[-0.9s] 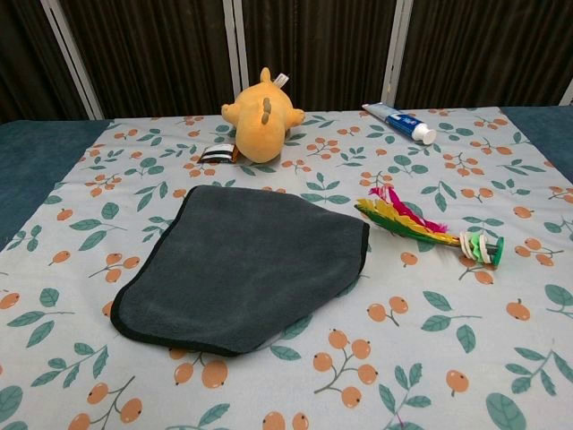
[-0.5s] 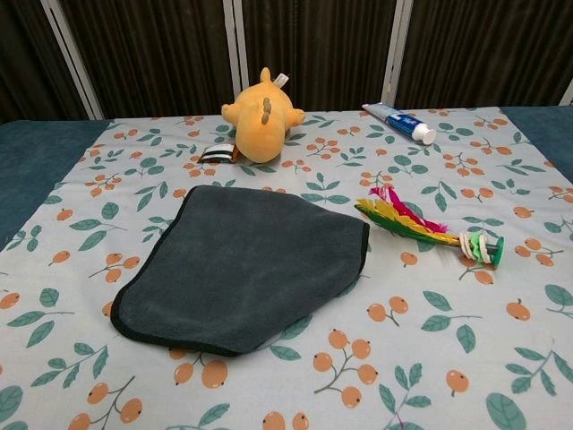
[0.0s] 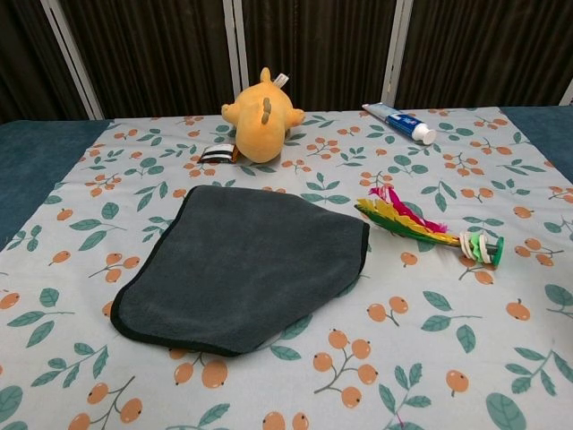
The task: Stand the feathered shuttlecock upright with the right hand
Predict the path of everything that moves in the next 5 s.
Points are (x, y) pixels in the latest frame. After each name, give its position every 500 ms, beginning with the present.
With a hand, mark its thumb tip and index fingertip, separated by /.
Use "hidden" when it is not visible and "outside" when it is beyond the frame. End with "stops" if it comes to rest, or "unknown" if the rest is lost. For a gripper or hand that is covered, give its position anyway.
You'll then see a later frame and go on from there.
colorful feathered shuttlecock: (428, 228) (428, 228) (428, 228) (428, 228) (428, 228) (427, 228) (418, 216) (424, 158) (501, 157) (490, 165) (529, 176)
right five-fingered robot hand: outside (431, 207)/(428, 175) (395, 210)/(399, 189) (376, 212)/(384, 197) (367, 210)/(375, 201) (366, 208)/(372, 204) (366, 181)/(372, 176) (437, 105)/(448, 96) (495, 97)/(507, 90) (521, 112)/(535, 104) (540, 123)/(551, 115)

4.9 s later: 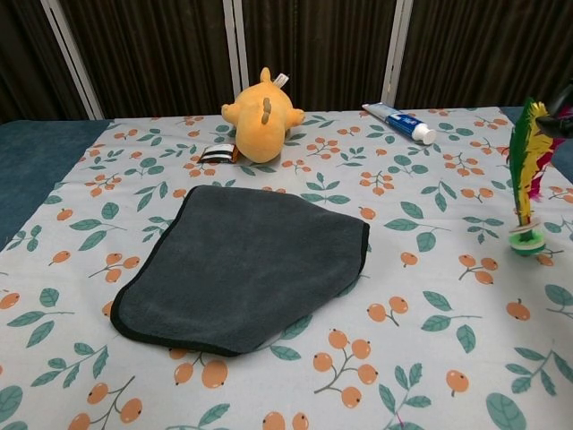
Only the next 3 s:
colorful feathered shuttlecock: (532, 174) (519, 186) (528, 179) (528, 181) (533, 192) (537, 199) (537, 199)
right five-fingered robot hand: (537, 121)/(549, 113) (550, 132)/(560, 124) (550, 121)/(562, 113) (560, 134)/(563, 125) (568, 145)/(563, 135) outside outside

